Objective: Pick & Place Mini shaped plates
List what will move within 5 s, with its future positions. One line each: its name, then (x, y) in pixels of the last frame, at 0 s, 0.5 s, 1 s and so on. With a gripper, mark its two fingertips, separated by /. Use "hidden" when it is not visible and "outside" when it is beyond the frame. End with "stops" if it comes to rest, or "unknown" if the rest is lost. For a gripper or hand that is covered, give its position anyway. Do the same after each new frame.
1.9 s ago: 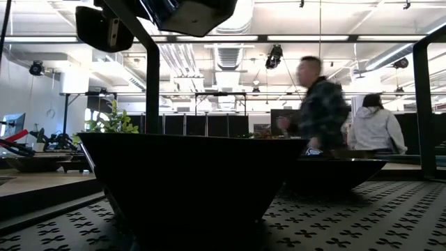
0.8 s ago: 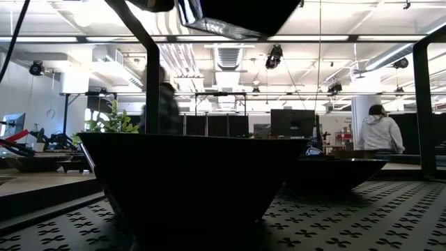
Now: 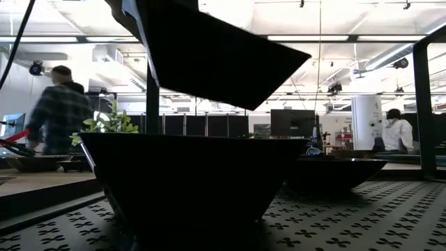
black square bowl: (216, 54) (224, 29) (231, 12) (233, 1) (201, 6) (157, 0) (150, 1) (115, 43) (148, 37) (171, 29) (171, 3)
black square bowl: (191, 178) (215, 178) (215, 178) (215, 178) (215, 178) (215, 178) (215, 178) (188, 178) (195, 179) (200, 179) (202, 179)
shallow black dish: (323, 174) (340, 175) (340, 175) (340, 175) (340, 175) (340, 175) (340, 175) (326, 174) stops
black perforated tray with handles: (258, 204) (276, 204) (276, 204) (276, 204) (276, 204) (276, 204) (276, 204) (259, 204) (262, 204) (264, 204) (266, 204)
robot's left gripper: (195, 66)/(195, 66) (207, 43)/(207, 43) (212, 19)/(212, 19) (219, 7)/(219, 7) (214, 15)/(214, 15) outside outside (172, 31)/(172, 31) (184, 30)/(184, 30) (229, 12)/(229, 12) outside

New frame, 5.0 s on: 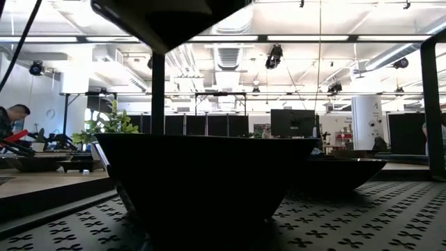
black square bowl: (171, 3) (183, 1) (190, 29) (204, 92) (219, 155) (222, 167) stops
black square bowl: (202, 179) (202, 179) (202, 179) (207, 179) (212, 179) stops
robot's left gripper: outside outside (242, 14)/(242, 14) (241, 22)/(234, 19) (266, 3)/outside outside outside outside outside stops
robot's right gripper: outside outside outside outside outside outside outside outside (361, 13)/(362, 16) (346, 43)/(348, 43) (350, 70)/(353, 69)

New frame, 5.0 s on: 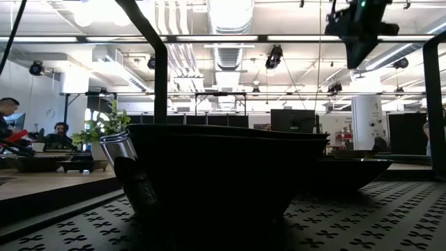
robot's right gripper: (350, 70)/(353, 69) (329, 82)/(331, 83) (291, 85)/(294, 87) (275, 108)/(277, 109) (253, 110)/(255, 111) (247, 130)/(250, 131) (253, 149)/(256, 150) (254, 152)/(256, 152) (254, 153)/(256, 153) (254, 161)/(257, 162) (256, 162)/(256, 162)

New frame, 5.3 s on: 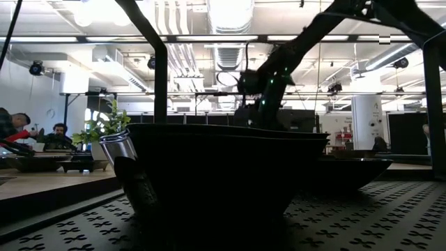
small black footed plate: hidden (245, 105) (276, 79) (308, 51) (326, 36) (332, 31) (336, 28) (349, 29) (372, 38) (396, 51) (411, 62)
robot's right gripper: (253, 151)/(253, 151) (254, 106)/(254, 106) (273, 73)/(273, 73) (309, 50)/(309, 50) (325, 37)/(325, 37) (330, 33)/(330, 33) (331, 32)/(331, 32) (337, 32)/(337, 32) (374, 33)/(374, 33) (415, 54)/(414, 54) (422, 67)/(422, 67)

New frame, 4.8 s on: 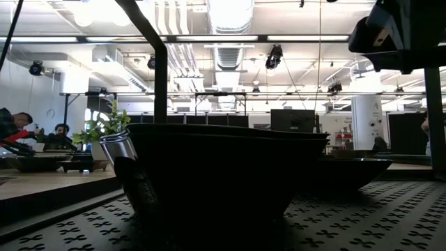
small black footed plate: (412, 60) (410, 67) (412, 70) (430, 69) (443, 104) hidden hidden hidden hidden hidden hidden
robot's right gripper: (416, 61)/(416, 61) (427, 67)/(426, 67) (408, 69)/(408, 69) (443, 70)/(443, 70) outside outside outside outside (439, 128)/(427, 131) outside outside

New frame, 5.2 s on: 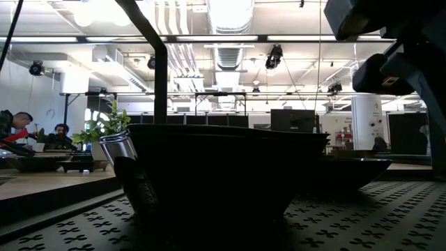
robot's left gripper: outside outside outside outside outside (95, 53)/(97, 53) (48, 97)/(50, 98) (41, 122)/(44, 123) (38, 145)/(41, 146) (42, 150)/(45, 151) (41, 157)/(43, 158)
robot's right gripper: outside outside outside outside/(437, 57) outside outside outside stops

